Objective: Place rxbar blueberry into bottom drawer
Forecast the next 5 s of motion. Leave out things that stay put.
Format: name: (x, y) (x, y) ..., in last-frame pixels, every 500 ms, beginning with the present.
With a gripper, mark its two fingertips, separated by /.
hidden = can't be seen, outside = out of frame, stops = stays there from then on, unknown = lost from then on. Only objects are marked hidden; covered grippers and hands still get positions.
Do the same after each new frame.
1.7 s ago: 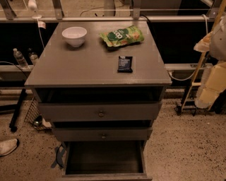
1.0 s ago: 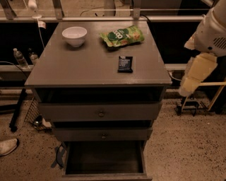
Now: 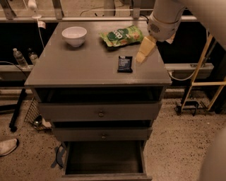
robot gripper with yellow fingers: (138, 63)/(170, 42) (132, 62)/(167, 44) (122, 60)/(161, 46) (114, 61)/(155, 50) (109, 61)/(149, 54) (104, 62)/(144, 58) (104, 63)/(143, 62) (107, 65)/(144, 66) (114, 66)/(141, 66) (120, 66)/(135, 66) (121, 64)/(135, 63)

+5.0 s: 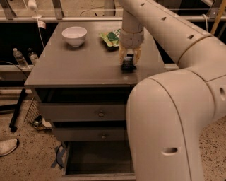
dark blue rxbar blueberry: (129, 62) (136, 57) (138, 59) (139, 63) (136, 71) (127, 89) (121, 110) (119, 124) (119, 129) (120, 136) (118, 144)
robot gripper with yellow fingers: (121, 64)/(135, 63) (128, 59)/(143, 58) (131, 62)/(146, 60) (132, 67)/(147, 64) (131, 76)/(144, 70) (123, 95)/(133, 89) (118, 116)/(126, 109) (117, 131)/(123, 124) (117, 136)/(123, 129) (117, 143)/(122, 136) (116, 151)/(120, 144)

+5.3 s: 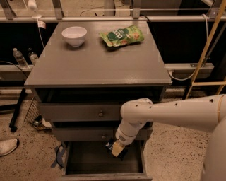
dark blue rxbar blueberry: (117, 150) (118, 151) (119, 153) (119, 159) (119, 160) (120, 161) (121, 162) (121, 161) (120, 160) (118, 160) (115, 158)
robot gripper with yellow fingers: (114, 156)/(119, 149) (115, 157)/(119, 151) (116, 159)/(120, 153) (116, 164)/(119, 157) (116, 165)/(119, 159) (117, 166)/(119, 159) (118, 167)/(120, 160) (118, 166)/(119, 160) (117, 165)/(118, 159) (115, 165)/(117, 158) (113, 163)/(114, 157)

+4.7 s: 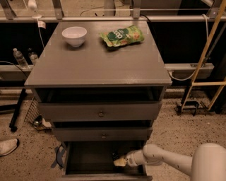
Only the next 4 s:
dark blue rxbar blueberry: (117, 159) (114, 158) (114, 157) (113, 158) (111, 161) (112, 163) stops
robot gripper with yellow fingers: (114, 164)/(116, 158) (112, 163)/(113, 156) (111, 163)/(112, 156) (110, 163)/(112, 156) (108, 164)/(111, 156) (106, 167)/(111, 154) (109, 167)/(113, 154) (114, 165)/(118, 153) (122, 161)/(127, 151)

